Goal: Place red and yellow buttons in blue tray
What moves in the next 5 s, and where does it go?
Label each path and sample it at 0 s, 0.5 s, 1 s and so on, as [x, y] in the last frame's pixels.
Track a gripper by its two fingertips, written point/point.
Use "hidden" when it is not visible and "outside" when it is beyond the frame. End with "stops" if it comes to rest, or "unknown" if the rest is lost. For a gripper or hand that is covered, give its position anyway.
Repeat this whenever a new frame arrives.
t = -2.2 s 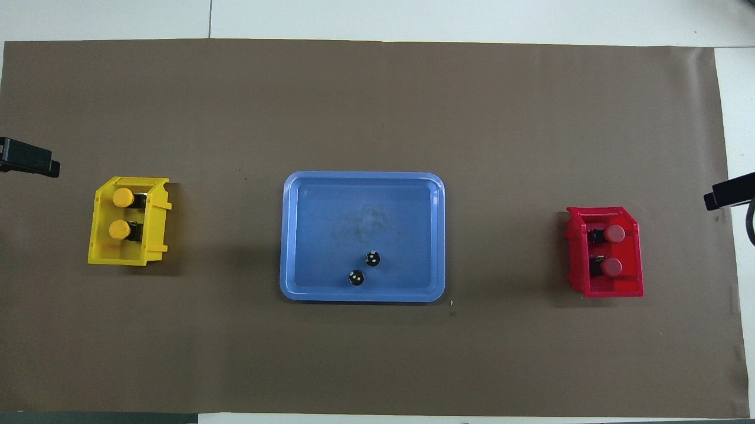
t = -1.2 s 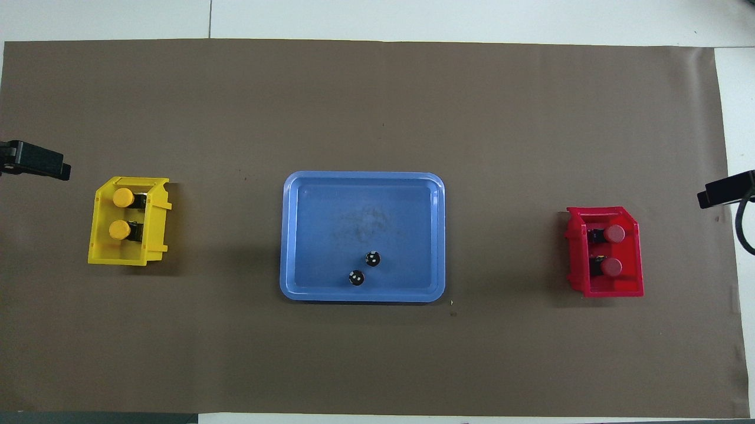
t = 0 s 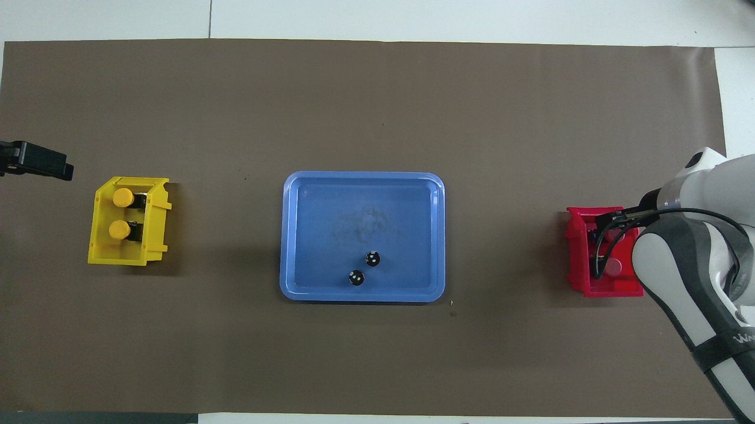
red button: [608, 234] [608, 234] [608, 234] [608, 234] [608, 234] [609, 235] [609, 230] [564, 190] hidden hidden hidden
yellow button: [129, 199] [129, 199] [129, 199] [129, 199] [129, 199] [129, 199] [129, 199] [127, 195] [160, 185] [221, 179] [273, 186]
robot's left gripper: [63, 172]/outside [97, 180]/[39, 177] [122, 187]/[71, 185] [123, 182]/[76, 182] [127, 183]/[93, 182] [140, 196]/[109, 196] [139, 196]/[109, 196] [131, 191]/[111, 191] [125, 164]/[103, 165] [226, 170]/[204, 172] [271, 174]/[249, 176]
robot's right gripper: [636, 218]/[601, 223] [627, 229]/[594, 233] [628, 228]/[595, 233] [627, 230]/[594, 236] [629, 230]/[597, 237] [621, 233]/[601, 237] [632, 228]/[612, 232] [578, 181]/[556, 182] [417, 195]/[396, 192] [390, 209]/[371, 207] [399, 206]/[369, 203]

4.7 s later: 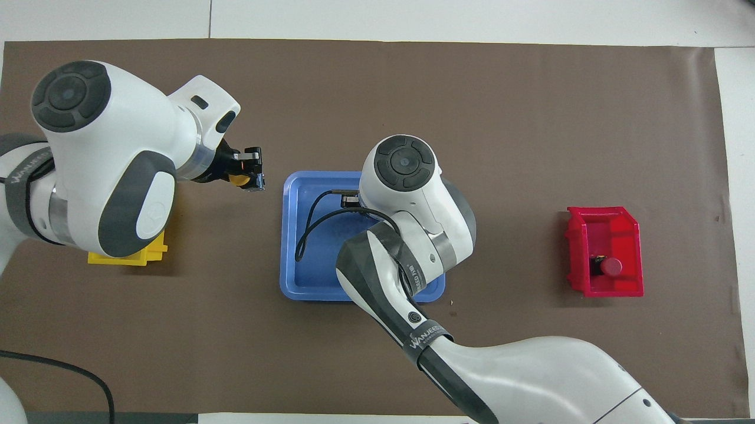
red button: [606, 266] [606, 266] [606, 266] [606, 266] [606, 266] [606, 266] [606, 266] [606, 266] [575, 244] [524, 209] [430, 205]
yellow button: [247, 180] [287, 190] [322, 202] [339, 210] stops
robot's left gripper: [251, 171]/[229, 174] [286, 177]/[264, 179] [332, 193]/[311, 195] [347, 204]/[328, 205] [342, 202]/[323, 203] [345, 201]/[314, 203] [284, 186]/[236, 189] [158, 172]/[105, 170] [97, 167]/[38, 163] [91, 174]/[31, 169] [133, 192]/[85, 190]
robot's right gripper: [387, 212]/[367, 210] [421, 196]/[387, 193] [614, 208]/[577, 208] [651, 254]/[619, 255] [637, 255]/[608, 256] [626, 260]/[599, 261] [623, 263]/[598, 265] [621, 264]/[602, 266] [639, 250]/[618, 253] [569, 202]/[546, 204] [445, 205]/[424, 204]

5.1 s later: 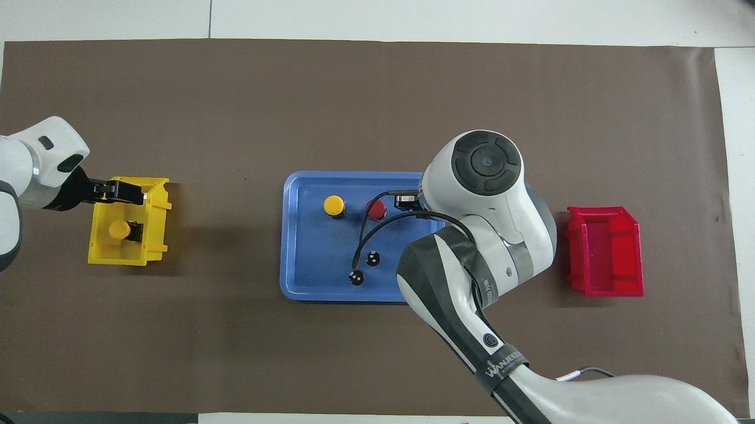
yellow button: [125, 231] [125, 231] [125, 231] [125, 231] [125, 231] [123, 220] [202, 211] [286, 219] [299, 218] stops
robot's left gripper: [137, 197]/[92, 196] [138, 214]/[106, 214] [132, 218]/[102, 219] [130, 223]/[101, 224] [129, 226]/[102, 228] [119, 215]/[100, 216] [191, 199]/[169, 200] [298, 211]/[277, 214] [304, 208]/[285, 211] [306, 209]/[287, 212] [312, 207]/[287, 211]
robot's right gripper: [439, 207]/[418, 207] [433, 209]/[413, 209] [430, 216]/[411, 216] [445, 201]/[409, 199] [562, 168]/[506, 161] [702, 177]/[635, 170] outside/[716, 189] outside/[705, 195] stops

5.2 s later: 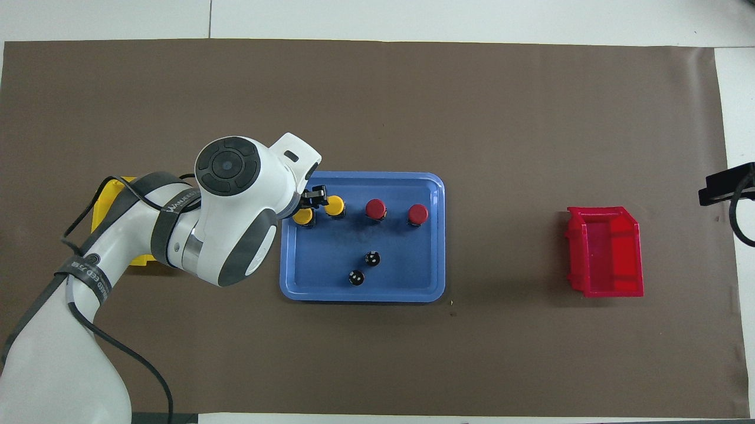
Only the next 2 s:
robot's left gripper: [313, 201]/[278, 206] [263, 183]/[214, 186] [165, 163]/[109, 166] [113, 166]/[54, 167] [68, 174]/[6, 175]

